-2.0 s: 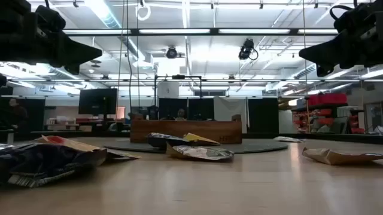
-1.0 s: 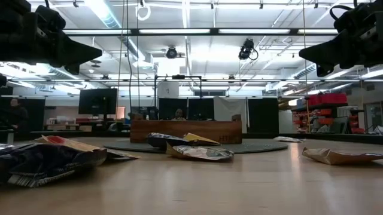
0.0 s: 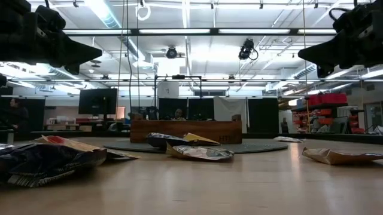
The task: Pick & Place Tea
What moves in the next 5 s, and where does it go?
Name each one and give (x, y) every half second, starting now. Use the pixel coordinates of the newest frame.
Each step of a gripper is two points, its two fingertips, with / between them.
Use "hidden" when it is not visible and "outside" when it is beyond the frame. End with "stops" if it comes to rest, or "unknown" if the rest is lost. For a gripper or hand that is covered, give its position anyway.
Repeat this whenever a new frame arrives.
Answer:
tan tea packet: (344, 156) (344, 156) (344, 156) (344, 156) (344, 156) (344, 156) (344, 156) (344, 156) (330, 156) (314, 151) (282, 113)
robot's left gripper: (102, 55)/(101, 54) (102, 52)/(102, 51) (100, 28)/(100, 27) (100, 25)/(100, 23) (100, 23)/(99, 21) stops
robot's right gripper: (300, 54)/(298, 56) (293, 57)/(293, 60) (292, 52)/(292, 55) (294, 36)/(294, 39) (295, 22)/(299, 35) (316, 67)/(343, 90) (379, 110)/outside (380, 142)/outside (352, 145)/(380, 162) (347, 148)/(348, 148) (301, 94)/(301, 94)

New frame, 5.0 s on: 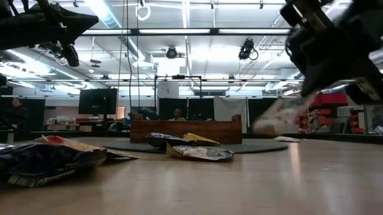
tan tea packet: (282, 113) (253, 74) (242, 73) (238, 80) (229, 93) (221, 107) (218, 115) (217, 119) (216, 120) stops
robot's right gripper: (301, 94)/(301, 94) (264, 58)/(264, 58) (253, 60)/(253, 60) (248, 73)/(248, 73) (230, 84)/(230, 84) (227, 97)/(227, 97) (224, 104)/(224, 104) (224, 110)/(224, 110) (222, 111)/(222, 111) (220, 97)/(219, 97) (198, 53)/(202, 63)

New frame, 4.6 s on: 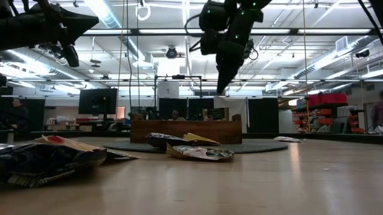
robot's right gripper: (218, 90)/(218, 92) (196, 43)/(199, 55) outside/(198, 6) (237, 17)/(239, 33) (271, 68)/(279, 80) (298, 100)/(312, 109) (308, 113)/(323, 120) (301, 126)/(316, 132) (293, 133)/(307, 139) (295, 137)/(308, 142) (300, 144)/(302, 145)

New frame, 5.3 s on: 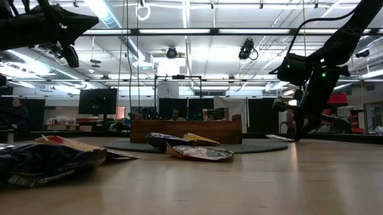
pale tea packet: (280, 138) (280, 137) (275, 125) (263, 90) (252, 56) (251, 30) (250, 5) (254, 2) (253, 0) hidden hidden
robot's left gripper: (99, 21)/(99, 20) (99, 21)/(99, 20) (99, 21)/(99, 20) (100, 26)/(97, 17) (110, 33)/(105, 15) (138, 28)/(134, 10) (179, 13)/outside (220, 3)/outside (243, 0)/outside (243, 4)/outside outside
robot's right gripper: (297, 144)/(297, 144) (294, 133)/(294, 133) (281, 112)/(281, 112) (269, 81)/(269, 81) (254, 40)/(254, 40) (253, 9)/(253, 9) outside outside outside outside outside

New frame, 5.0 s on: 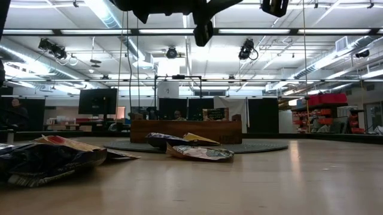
pale tea packet: hidden (254, 1) hidden hidden hidden hidden hidden (228, 23) (225, 47) (221, 77) (218, 104)
robot's right gripper: outside outside outside outside outside outside outside (236, 8)/(236, 8) (227, 43)/(227, 43) (230, 78)/(230, 78) (221, 97)/(221, 97)

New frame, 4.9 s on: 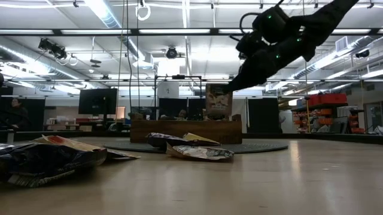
pale tea packet: (218, 100) (217, 118) (218, 121) (218, 124) stops
robot's left gripper: outside outside outside outside outside outside outside (145, 32)/(146, 21) (170, 68)/(177, 58) (201, 78)/(211, 67) (209, 75)/(214, 63)
robot's right gripper: (223, 92)/(223, 92) (221, 110)/(221, 110) (223, 113)/(223, 112) (221, 103)/(220, 103) (228, 56)/(226, 62) (236, 31)/(236, 32) (257, 14)/(257, 14) (264, 19)/(264, 19) (272, 17)/(272, 17) (283, 7)/(283, 7) (288, 10)/(288, 10)

